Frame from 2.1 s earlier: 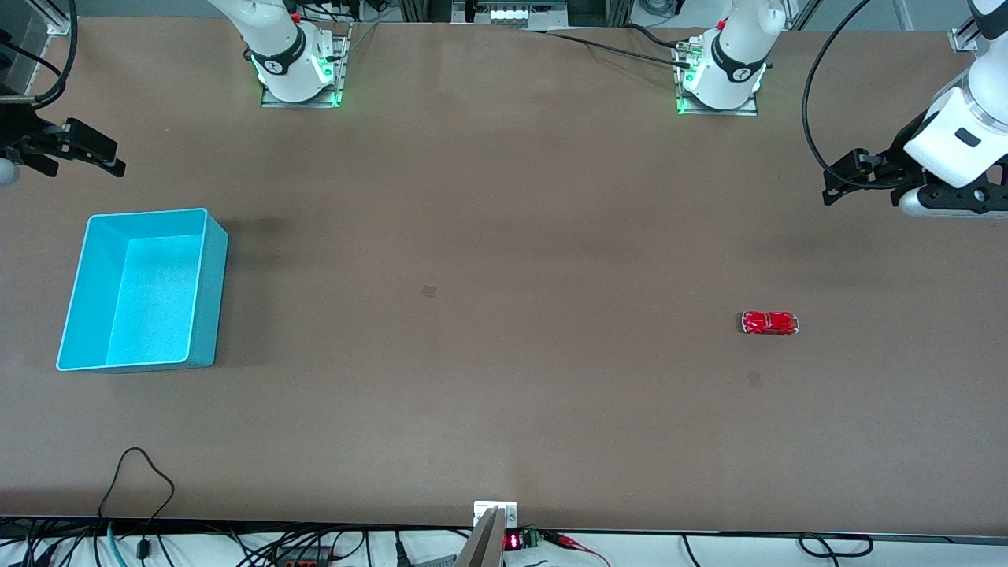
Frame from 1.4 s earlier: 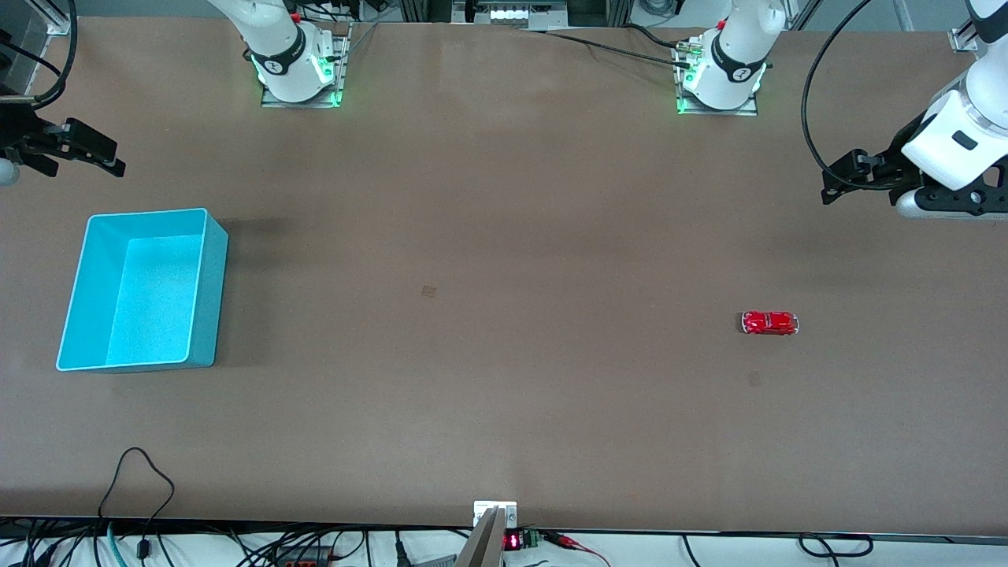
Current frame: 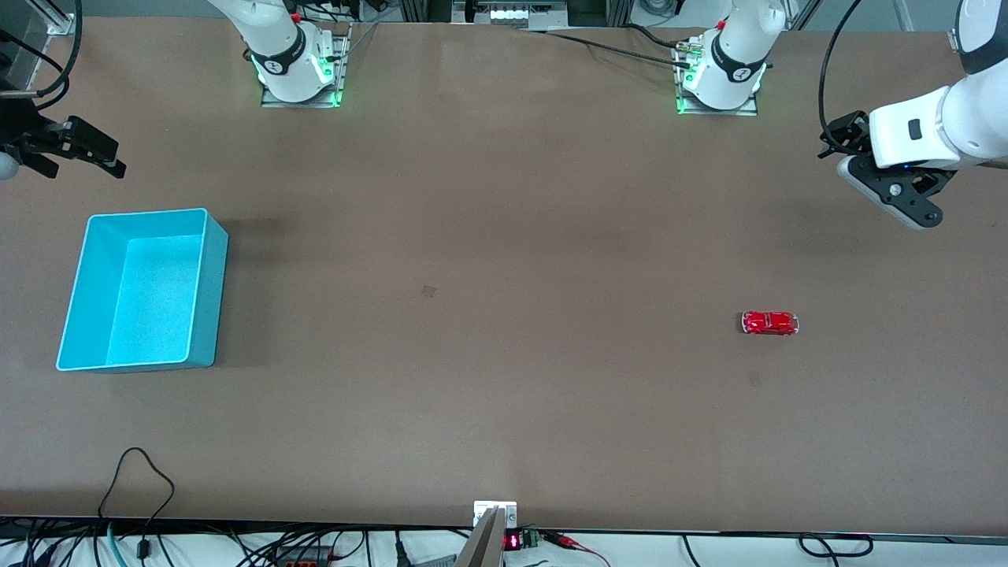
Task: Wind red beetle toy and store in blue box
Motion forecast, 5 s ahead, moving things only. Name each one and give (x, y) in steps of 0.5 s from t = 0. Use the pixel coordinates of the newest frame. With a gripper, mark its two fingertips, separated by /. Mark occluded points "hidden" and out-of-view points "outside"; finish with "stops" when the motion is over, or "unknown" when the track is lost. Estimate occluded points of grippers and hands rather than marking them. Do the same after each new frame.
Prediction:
red beetle toy car: (769, 323) (769, 323) (769, 323) (769, 323) (769, 323) (769, 323) (769, 323) (769, 323) (769, 323) (777, 323) (810, 324)
robot's left gripper: (825, 153)/(873, 188) (831, 196)/(856, 244) (809, 266)/(820, 312) (787, 299)/(797, 341) (773, 301)/(782, 341) (771, 307)/(777, 334) (769, 311)/(773, 331) (768, 311)/(772, 331) (769, 313)/(771, 330) (771, 313)/(773, 330) (811, 315)/(814, 332)

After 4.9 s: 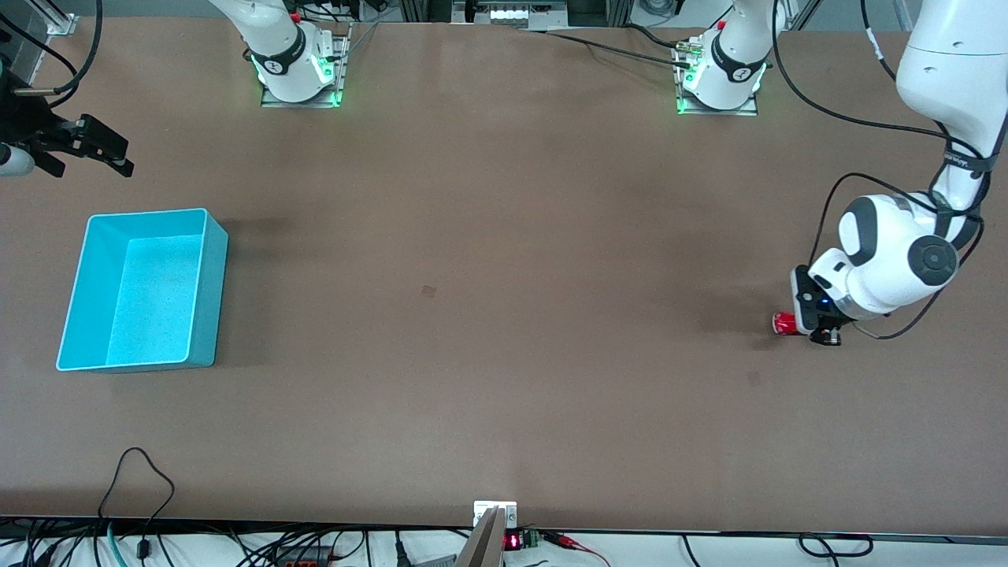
red beetle toy car: (800, 324) (831, 324) (838, 324) (778, 319) (624, 305) (492, 293) (404, 284) (317, 276) (254, 269) stops
robot's left gripper: (799, 314)/(802, 331) (837, 315)/(840, 332) (839, 315)/(843, 332) (840, 304)/(846, 340) (839, 298)/(847, 339) (863, 267)/(878, 310) (906, 225)/(930, 269) (926, 184)/(964, 226) (884, 175)/(935, 209) (844, 178)/(902, 202) (836, 203)/(895, 224)
robot's right gripper: (64, 172)/(127, 172) (68, 172)/(131, 172) (68, 173)/(131, 172) (69, 173)/(132, 172) (69, 173)/(132, 172) (69, 173)/(132, 172) (69, 173)/(133, 172) (72, 173)/(135, 171) (82, 178)/(145, 176) (155, 220)/(210, 210) (195, 265)/(239, 242)

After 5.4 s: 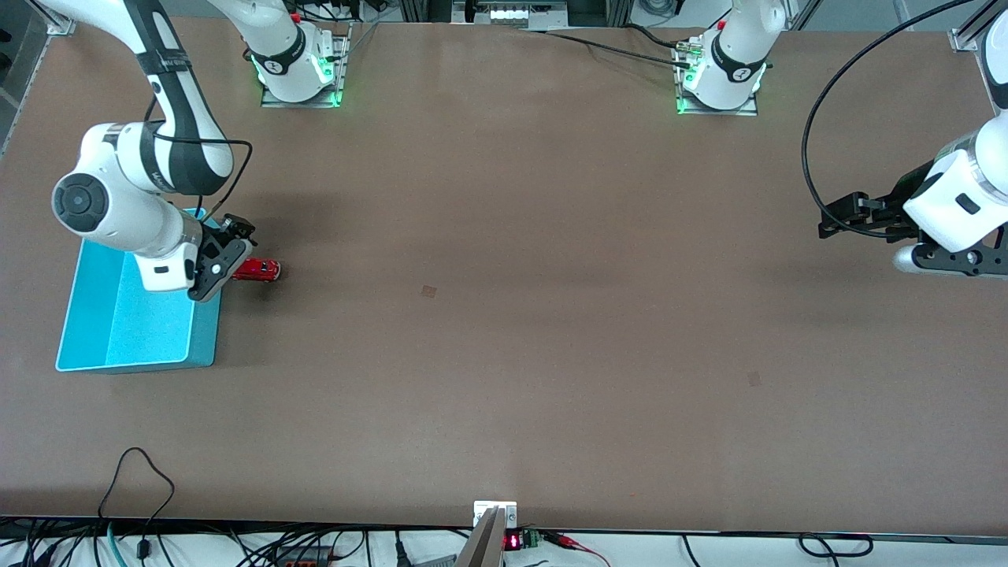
red beetle toy car: (254, 269) (254, 269) (254, 269) (254, 269) (255, 273) (234, 283) (206, 294) (185, 300) (173, 298) (162, 296) (158, 295)
robot's left gripper: (825, 231)/(886, 235) (844, 209)/(905, 209) (840, 206)/(901, 207) (833, 204)/(894, 207) stops
robot's right gripper: (220, 279)/(250, 244) (236, 283)/(253, 245) (247, 294)/(259, 257) (245, 294)/(256, 258) (255, 289)/(262, 263) (256, 291)/(262, 272) (235, 309)/(250, 287) (151, 310)/(175, 298) (132, 296)/(154, 293) (138, 308)/(160, 306) (144, 303)/(165, 302)

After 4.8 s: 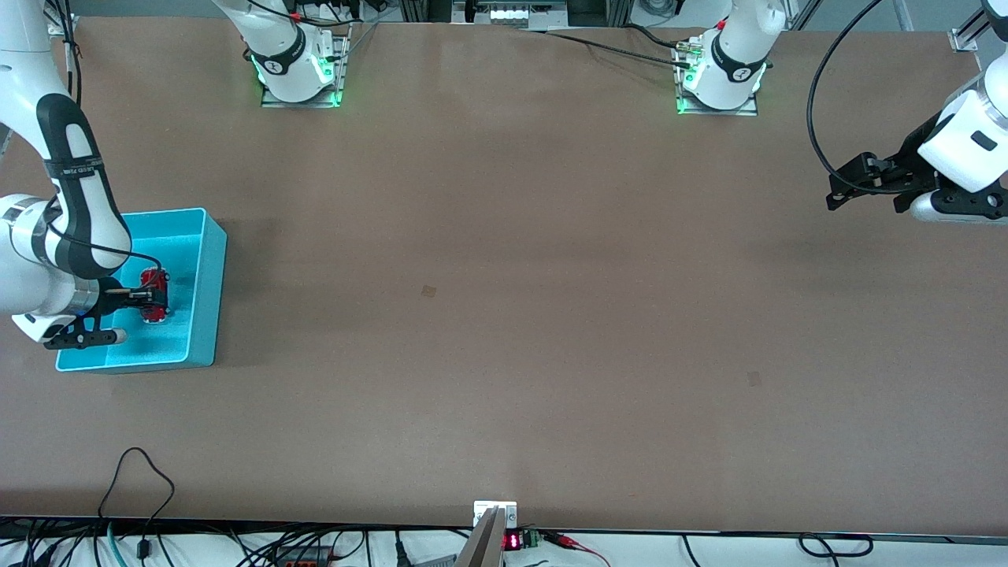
robot's right gripper: (143, 303)/(163, 301) (152, 306)/(172, 305) (144, 308)/(176, 305) (116, 306)/(160, 303) (84, 290)/(132, 285) (75, 266)/(133, 258) (79, 239)/(140, 235) (53, 221)/(114, 224) (54, 198)/(117, 200) (56, 181)/(118, 182) (55, 173)/(117, 174)

